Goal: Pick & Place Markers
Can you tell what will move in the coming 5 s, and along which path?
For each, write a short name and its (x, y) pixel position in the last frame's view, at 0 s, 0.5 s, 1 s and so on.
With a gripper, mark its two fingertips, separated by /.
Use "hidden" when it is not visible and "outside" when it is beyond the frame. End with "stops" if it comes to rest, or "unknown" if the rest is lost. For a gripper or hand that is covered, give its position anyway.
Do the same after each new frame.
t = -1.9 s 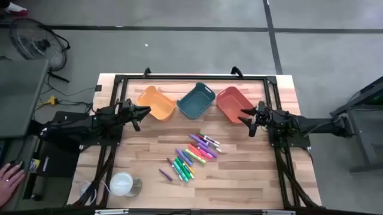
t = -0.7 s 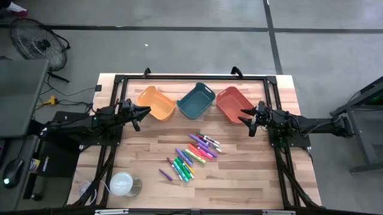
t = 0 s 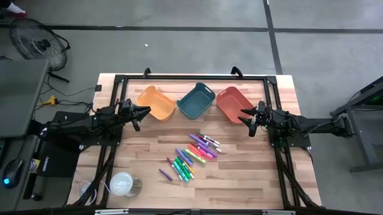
robot's right gripper: (238, 117)/(240, 111) (238, 117)/(240, 111) (238, 117)/(240, 111) (238, 117)/(240, 111) (238, 117)/(240, 111) (238, 117)/(240, 111) (238, 117)/(240, 111) (237, 116)/(240, 110) (230, 115)/(233, 108) (222, 121)/(224, 113) (217, 126)/(220, 119)

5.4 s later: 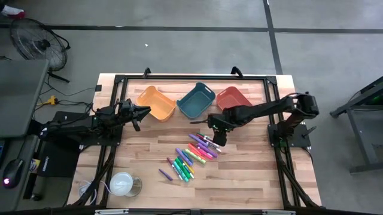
robot's right gripper: (217, 134)/(219, 127) (212, 138)/(215, 131) (209, 142)/(213, 135) (210, 140)/(214, 134) (210, 139)/(214, 133) (210, 140)/(214, 133) (212, 137)/(214, 134) stops

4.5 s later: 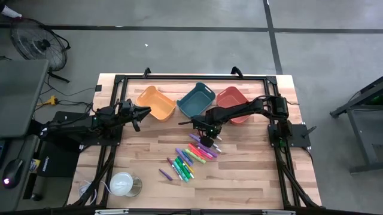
white marker with green cap: (212, 134) (214, 133) (219, 127) (230, 115) (238, 107) stops
robot's right gripper: (214, 136)/(215, 135) (214, 135)/(215, 134) (217, 129)/(218, 129) (231, 112)/(231, 111) (240, 107)/(240, 107) (240, 110)/(240, 109) (237, 108)/(241, 106) (225, 114)/(229, 110) (219, 128)/(222, 122) (209, 141)/(212, 135) (208, 142)/(212, 137)

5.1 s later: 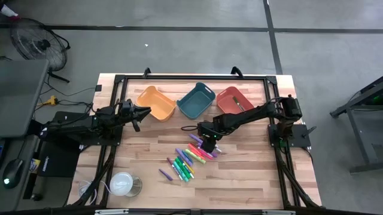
white marker with red cap: (208, 140) (208, 140) (210, 138) (212, 135) (212, 134) (212, 134) (212, 134) (213, 133) (214, 133) (216, 130) (224, 120)
robot's right gripper: (208, 142)/(212, 136) (208, 140)/(212, 135) (209, 141)/(213, 136) (212, 138)/(215, 133) (212, 138)/(217, 133) (215, 135)/(217, 132) (217, 134)/(217, 133) (217, 134)/(217, 134) (216, 134)/(217, 134) (215, 132)/(215, 132) (222, 121)/(222, 120)

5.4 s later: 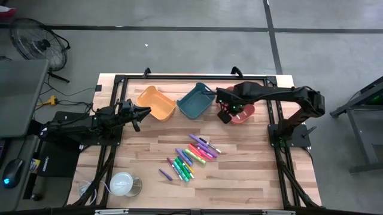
robot's right gripper: (233, 111)/(233, 111) (235, 110)/(236, 110) (237, 112)/(238, 111) (236, 112)/(238, 110) (228, 111)/(231, 108) (222, 127)/(225, 123) (218, 143)/(220, 140) (214, 150)/(216, 147) (212, 148)/(214, 144) stops

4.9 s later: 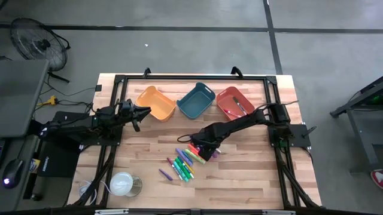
white marker with black cap: (210, 145) (211, 144) (211, 145) (211, 144) (214, 141) (218, 123) (227, 111) (234, 105) (235, 108) stops
robot's right gripper: (211, 149)/(214, 145) (214, 147)/(215, 146) (216, 146)/(216, 146) (215, 146)/(215, 145) (215, 142)/(215, 141) (219, 122)/(220, 122) (228, 102)/(228, 102) (234, 108)/(234, 107) (235, 111)/(237, 109) (235, 107)/(238, 104) (225, 120)/(227, 117)

